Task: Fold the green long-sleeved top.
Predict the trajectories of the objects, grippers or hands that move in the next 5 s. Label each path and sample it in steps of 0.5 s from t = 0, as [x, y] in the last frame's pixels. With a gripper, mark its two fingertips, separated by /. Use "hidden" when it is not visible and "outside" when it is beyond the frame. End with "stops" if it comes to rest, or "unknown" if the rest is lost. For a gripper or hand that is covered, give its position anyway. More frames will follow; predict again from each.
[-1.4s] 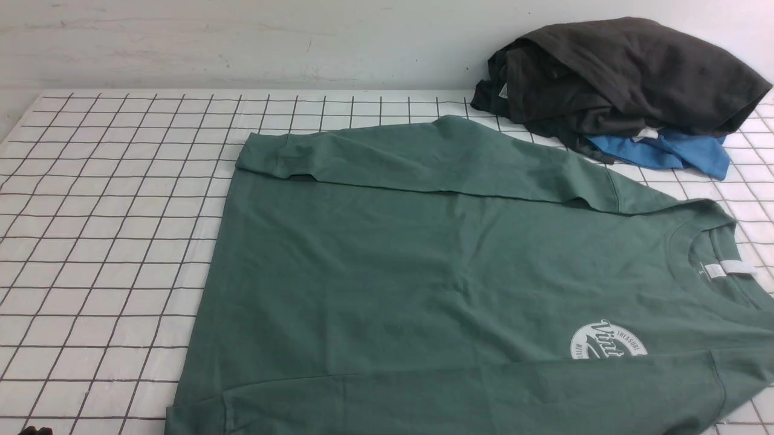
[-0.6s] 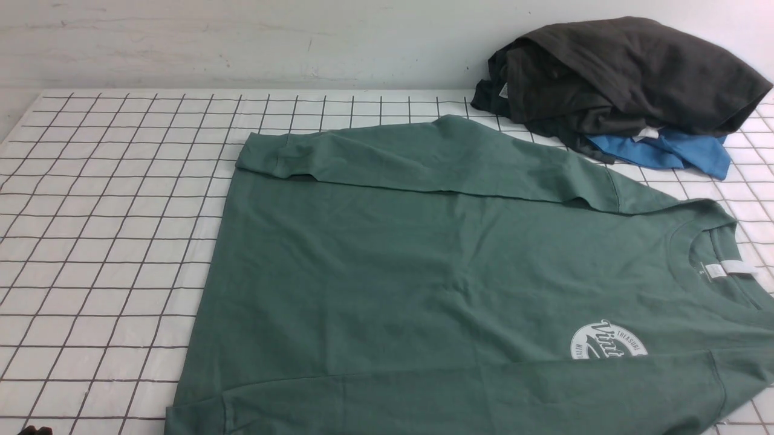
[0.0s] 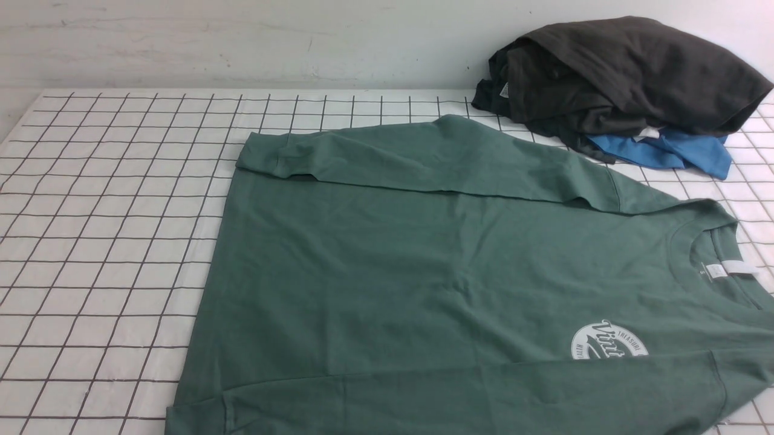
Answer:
robot's left gripper: outside outside [90, 297]/[94, 297] [157, 407]/[196, 408] [169, 416]/[171, 416] [181, 261]/[181, 261] [225, 205]/[234, 207] [242, 146]/[280, 150] [254, 148]/[255, 149] [222, 111]/[223, 112] [198, 213]/[199, 213]
robot's right gripper: outside outside [770, 386]/[770, 386] [650, 344]/[650, 344] [646, 339]/[646, 339] [646, 337]/[646, 337] [646, 337]/[646, 337] [646, 332]/[646, 332] [646, 330]/[646, 330] [646, 340]/[646, 340] [655, 342]/[655, 342]

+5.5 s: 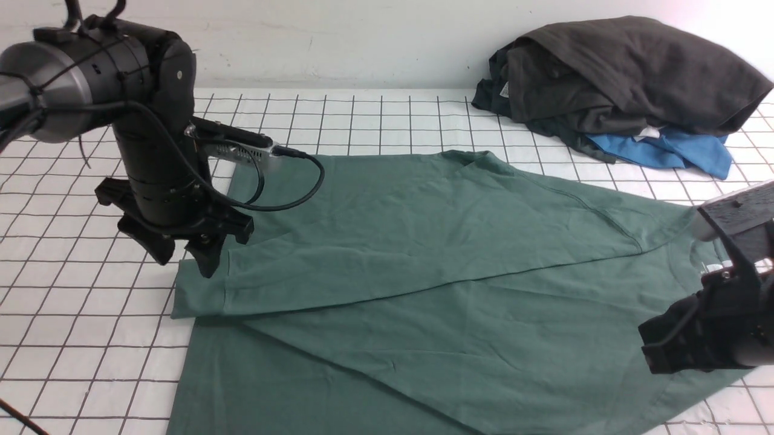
green long-sleeved top: [450, 300] [450, 300] [450, 300] [450, 300] [450, 300] [443, 289] [435, 199] [442, 210] stops
robot's left gripper: [172, 261]/[209, 272] outside outside outside outside [207, 395]/[208, 395] [191, 102]/[191, 102] [191, 111]/[219, 121] [300, 204]/[314, 209] [306, 182]/[306, 182] [314, 150]/[314, 150]
robot's right gripper: [650, 335]/[650, 335] [608, 367]/[608, 367] [596, 376]/[596, 376] [667, 394]/[671, 382] [715, 402]/[724, 362] [706, 327]/[707, 326] [654, 149]/[656, 149] [615, 154]/[629, 146] [483, 214]/[483, 214] [521, 98]/[521, 98] [484, 138]/[484, 138]

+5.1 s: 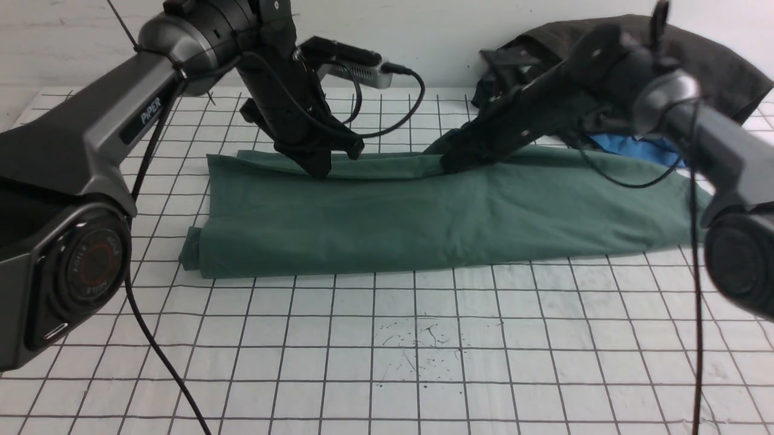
green long-sleeved top: [445, 209] [445, 208] [445, 208] [445, 207] [445, 207] [444, 207] [443, 208] [435, 208] [417, 207] [398, 207] [387, 218]
robot's left gripper: [323, 173]/[323, 173] [324, 179]/[324, 179] [349, 189]/[349, 189] [346, 148]/[346, 148] [257, 133]/[257, 133] [252, 266]/[252, 266] [199, 116]/[199, 116] [109, 116]/[109, 116] [36, 372]/[36, 372] [81, 307]/[81, 307] [102, 319]/[102, 319]
robot's right gripper: [442, 165]/[442, 165] [423, 160]/[423, 160] [499, 141]/[500, 141] [480, 199]/[481, 199] [592, 173]/[593, 173] [709, 206]/[710, 206] [714, 210]/[756, 222] [678, 226]/[700, 231] [741, 103]/[747, 104] [337, 152]/[341, 151] [269, 161]/[297, 152]

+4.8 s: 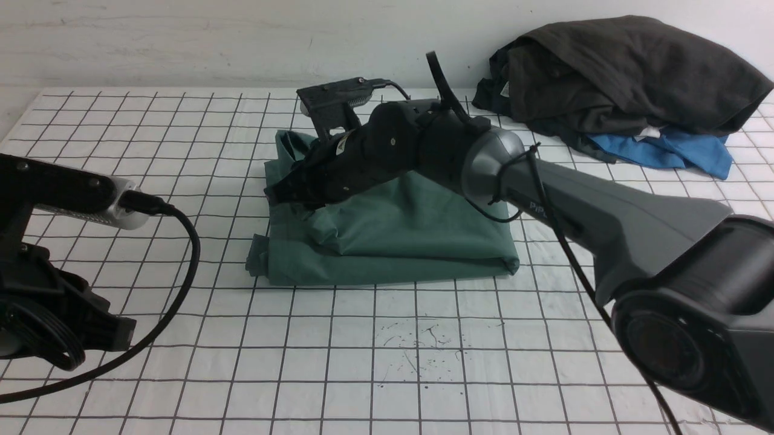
robot's left gripper: [97, 314]/[97, 314] [110, 314]/[110, 314] [100, 276]/[100, 276] [25, 330]/[25, 330] [14, 329]/[14, 329] [17, 334]/[17, 334] [17, 334]/[18, 335] [18, 335]/[18, 335] [24, 358]/[24, 358] outside outside
robot's right gripper: [286, 189]/[296, 186] [278, 175]/[296, 168] [268, 167]/[268, 167] [593, 62]/[593, 62] [665, 306]/[665, 306] [677, 365]/[677, 365] outside outside stops

